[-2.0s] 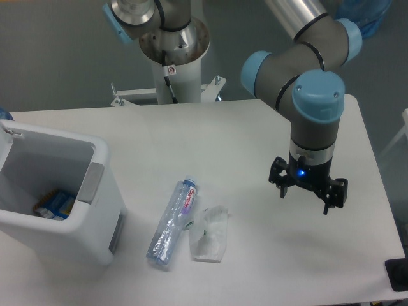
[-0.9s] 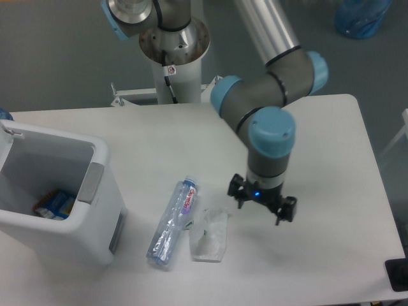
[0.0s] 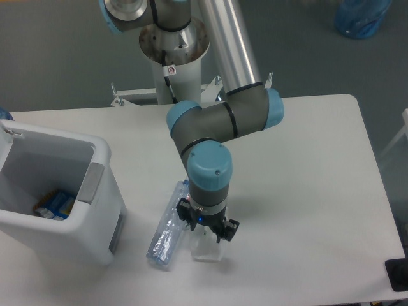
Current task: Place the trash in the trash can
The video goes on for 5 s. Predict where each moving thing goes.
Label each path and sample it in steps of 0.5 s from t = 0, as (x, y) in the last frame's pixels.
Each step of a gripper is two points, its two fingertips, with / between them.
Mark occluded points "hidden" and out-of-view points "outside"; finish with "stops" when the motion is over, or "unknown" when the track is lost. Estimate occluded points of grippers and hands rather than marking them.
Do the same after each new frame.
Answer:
clear plastic wrapper: (209, 234) (210, 232) (210, 236) (170, 222) (129, 208) (89, 194) (76, 196) (62, 198) (56, 199) stops
gripper: (220, 238)/(199, 229) (198, 239)/(198, 239) (196, 240)/(196, 240) (195, 243)/(195, 243) (178, 214)/(178, 214) (78, 170)/(78, 170) outside (34, 166)/outside (140, 234)/(93, 211) (185, 262)/(142, 247) (186, 259)/(148, 245)

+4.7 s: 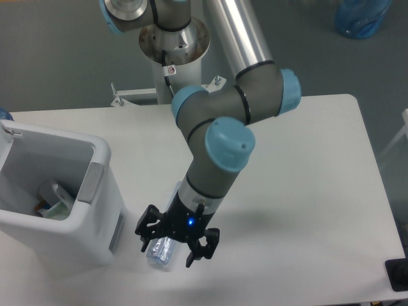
clear plastic bottle: (173, 222) (173, 222) (173, 222) (173, 223) (175, 223) (175, 223) (176, 226) (161, 222) (125, 209) (49, 182) (29, 177)
gripper: (188, 263)/(147, 249) (185, 258)/(148, 245) (184, 259)/(149, 246) (182, 259)/(148, 246) (179, 263)/(151, 255) (173, 263)/(157, 258) (174, 265)/(157, 261) (184, 260)/(162, 253) (139, 235)/(110, 220) (27, 209)/(1, 188) (5, 205)/outside

